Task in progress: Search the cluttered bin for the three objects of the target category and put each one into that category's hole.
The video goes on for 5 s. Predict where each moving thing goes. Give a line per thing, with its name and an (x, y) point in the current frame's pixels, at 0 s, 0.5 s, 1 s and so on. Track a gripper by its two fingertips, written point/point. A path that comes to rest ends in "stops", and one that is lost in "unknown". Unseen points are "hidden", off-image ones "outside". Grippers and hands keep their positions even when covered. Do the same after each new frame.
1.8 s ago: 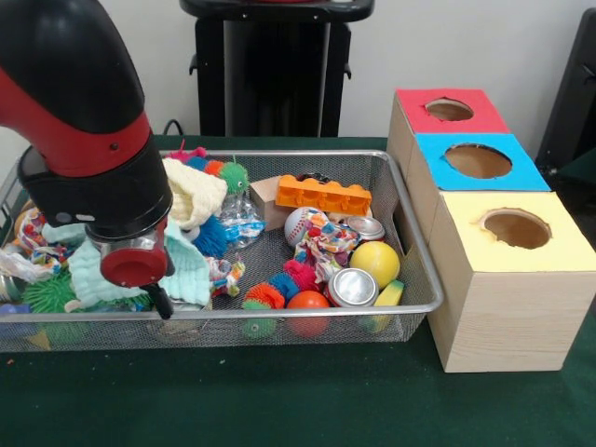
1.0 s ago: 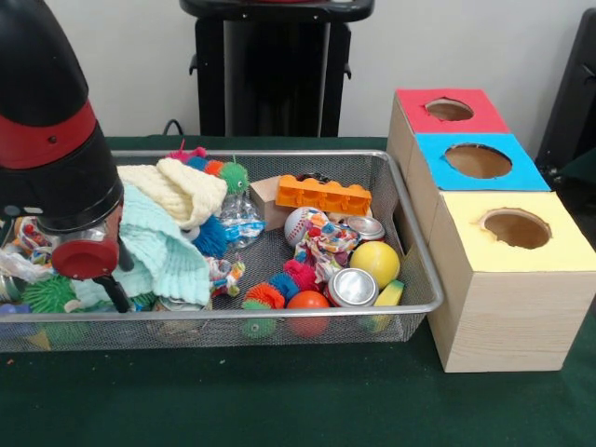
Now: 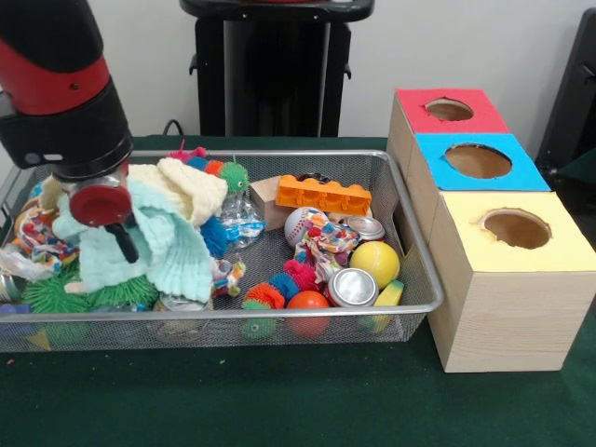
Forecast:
mint green cloth: (137, 238) (156, 235) (167, 236) (172, 238) (175, 240) (178, 239) (191, 234) (267, 220) (338, 212) (335, 212) (328, 214)
crumpled multicolored paper: (220, 276) (221, 276) (223, 276) (225, 277) (226, 277) (227, 277) (232, 273) (243, 266) (249, 263) stops
gripper: (132, 232)/(134, 258) (181, 234)/(187, 256) (195, 237)/(200, 259) (201, 245)/(206, 267) (206, 252)/(211, 274) (213, 264)/(213, 264) (220, 253)/(220, 253) (333, 204)/(333, 204) (418, 193)/(418, 193) (392, 191)/(392, 191) (381, 188)/(380, 198)

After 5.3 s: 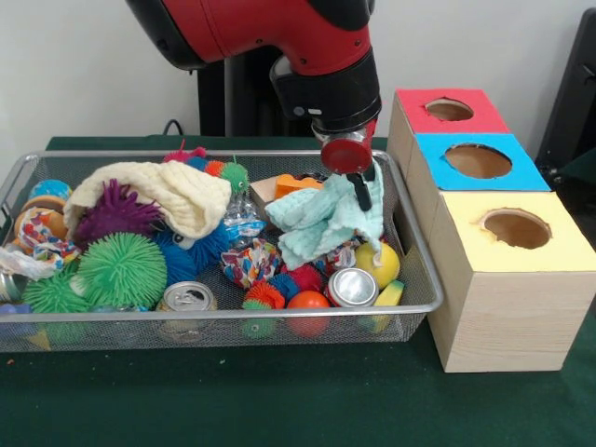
mint green cloth: (328, 214) (326, 214) (315, 216) stops
gripper: (374, 184)/(373, 205) (374, 184)/(372, 206) (345, 184)/(340, 206) (312, 169)/(305, 193) (302, 168)/(294, 192) (280, 183)/(271, 208) (254, 192)/(246, 217) (231, 192)/(224, 217) (222, 182)/(218, 208) (216, 170)/(216, 197) (210, 158)/(210, 187)

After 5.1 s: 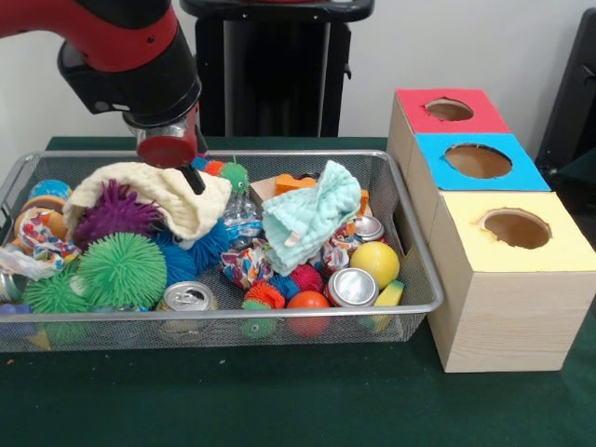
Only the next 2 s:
gripper: (203, 158)/(203, 188) (148, 164)/(149, 192) (90, 161)/(88, 187) (60, 147)/(54, 171) (40, 139)/(33, 163)

